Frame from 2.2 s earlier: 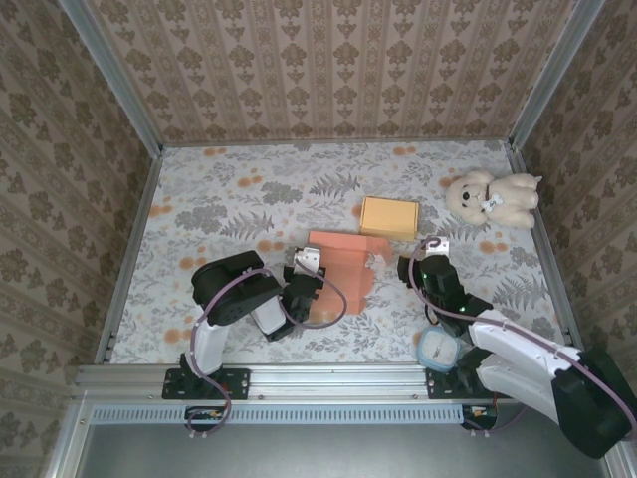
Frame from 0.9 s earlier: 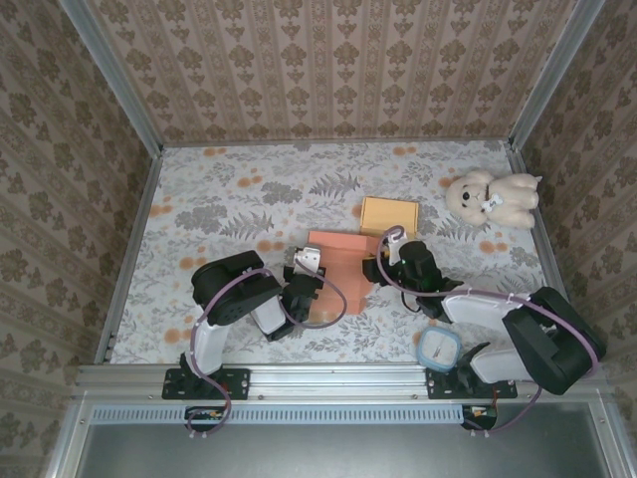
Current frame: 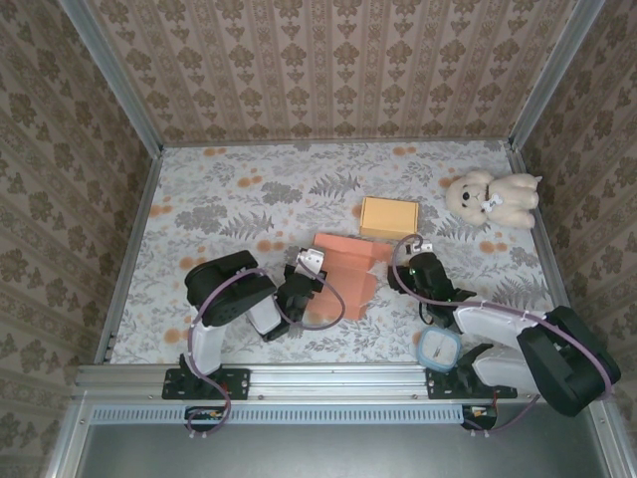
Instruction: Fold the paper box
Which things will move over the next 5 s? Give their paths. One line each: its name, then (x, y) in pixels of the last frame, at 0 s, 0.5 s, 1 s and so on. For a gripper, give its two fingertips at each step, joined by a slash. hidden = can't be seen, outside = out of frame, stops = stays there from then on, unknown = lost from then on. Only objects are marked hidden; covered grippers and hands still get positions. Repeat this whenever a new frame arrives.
robot's right gripper: (394, 268)/(413, 266) (382, 263)/(401, 259) (368, 266)/(384, 260) (357, 267)/(372, 261) (359, 264)/(372, 260) (366, 250)/(377, 249) (379, 246)/(390, 247) (379, 248)/(394, 249) (359, 258)/(379, 255) (372, 246)/(386, 245) (367, 248)/(384, 247)

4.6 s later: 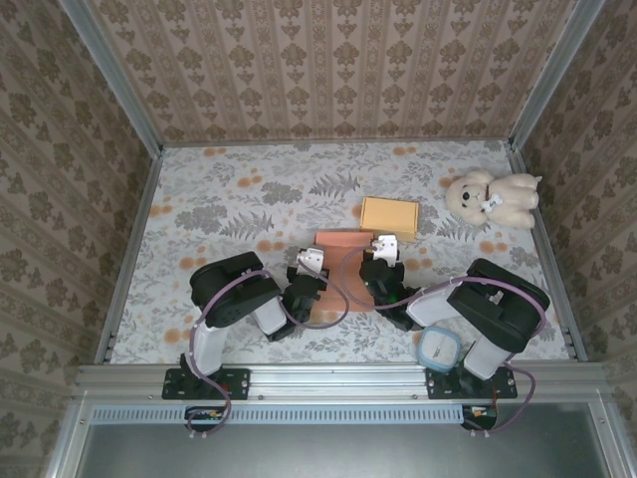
pink paper box: (345, 270) (344, 270) (342, 274) (346, 272) (337, 283) (327, 285) (323, 280) (325, 277) stops
robot's left gripper: (313, 252)/(313, 252) (313, 252)/(313, 252) (311, 250)/(311, 250) (325, 243)/(325, 243) (332, 246)/(332, 246) (324, 260)/(324, 260) (326, 256)/(326, 256) (329, 252)/(329, 252) (332, 249)/(331, 255) (336, 245)/(335, 256) (334, 218)/(339, 237)
robot's right gripper: (374, 246)/(387, 246) (360, 251)/(378, 248) (389, 256)/(413, 253) (430, 268)/(461, 266) (426, 276)/(455, 273) stops

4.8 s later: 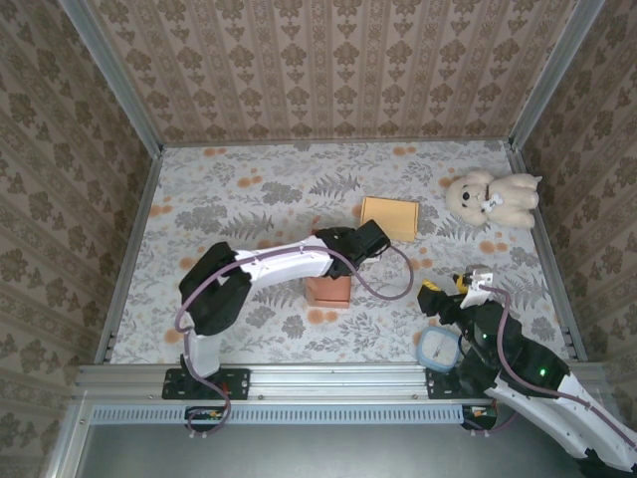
pink paper box: (327, 273) (327, 273) (326, 273) (321, 268) (327, 261) (338, 258) (340, 259) (339, 258) (334, 263) stops
robot's left gripper: (337, 235)/(337, 249) (300, 210)/(322, 227) (295, 242)/(316, 252) (301, 242)/(302, 242) (316, 235)/(316, 235) (311, 212)/(323, 223) (285, 282)/(301, 284) (298, 277)/(316, 276) (289, 271)/(306, 268) stops
robot's right gripper: (423, 281)/(453, 276) (423, 281)/(452, 276) (412, 279)/(441, 273) (372, 265)/(398, 251) (356, 266)/(377, 259) (373, 274)/(390, 272) (387, 256)/(401, 257) (371, 253)/(383, 254) (360, 269)/(369, 269) (361, 266)/(372, 268) (369, 263)/(378, 265)

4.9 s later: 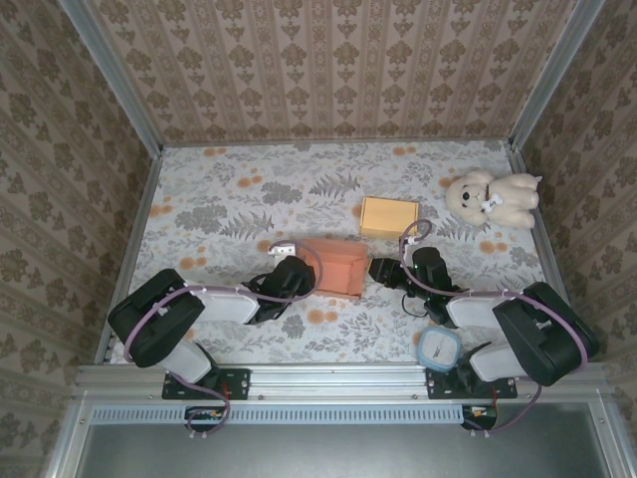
pink paper box: (333, 268) (335, 264) (337, 260) (338, 258) (338, 258) (338, 258) (338, 258) (338, 257) (337, 255) stops

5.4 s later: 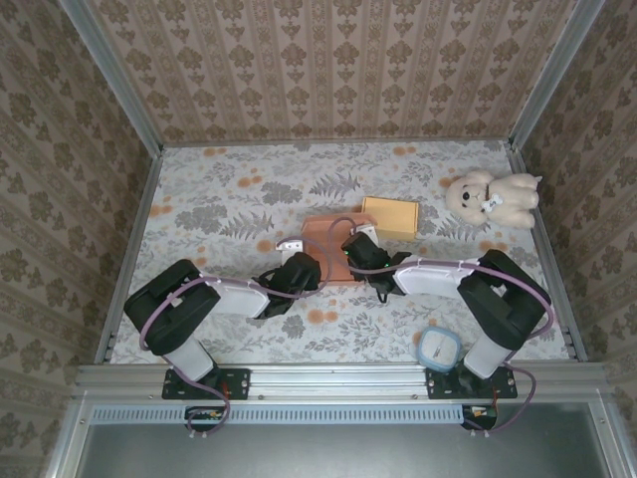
pink paper box: (334, 249) (335, 248) (337, 251) (338, 252) (336, 254) (334, 255) (332, 255) (322, 248) (325, 245) (326, 241) (326, 238)
robot's right gripper: (361, 261)/(369, 258) (365, 258)/(370, 256) (366, 259)/(371, 257) (360, 272)/(371, 268) (365, 270)/(375, 266) (355, 272)/(371, 267) (367, 267)/(381, 264) (352, 258)/(364, 256) (347, 259)/(358, 256) (349, 252)/(357, 250) (352, 251)/(356, 249)

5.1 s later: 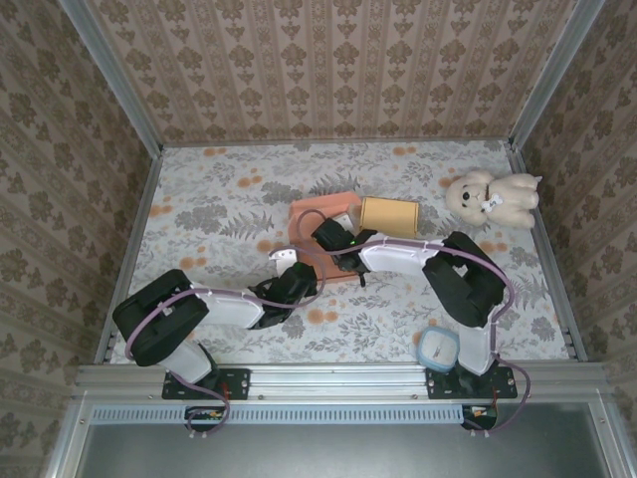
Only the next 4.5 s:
pink paper box: (325, 238) (327, 239) (328, 239) (330, 241) (333, 244) (329, 247) (334, 251) stops
robot's left gripper: (300, 272)/(308, 270) (302, 273)/(310, 271) (302, 273)/(310, 271) (302, 273)/(310, 270) (303, 273)/(311, 270) (302, 273)/(310, 271) (297, 267)/(310, 266) (264, 243)/(280, 241) (287, 210)/(305, 219) (307, 214)/(320, 225)
robot's right gripper: (352, 251)/(357, 249) (356, 249)/(359, 247) (356, 248)/(360, 246) (358, 247)/(361, 245) (361, 258)/(370, 254) (356, 262)/(372, 256) (372, 259)/(391, 253) (389, 242)/(408, 240) (378, 245)/(394, 244) (371, 241)/(386, 239)

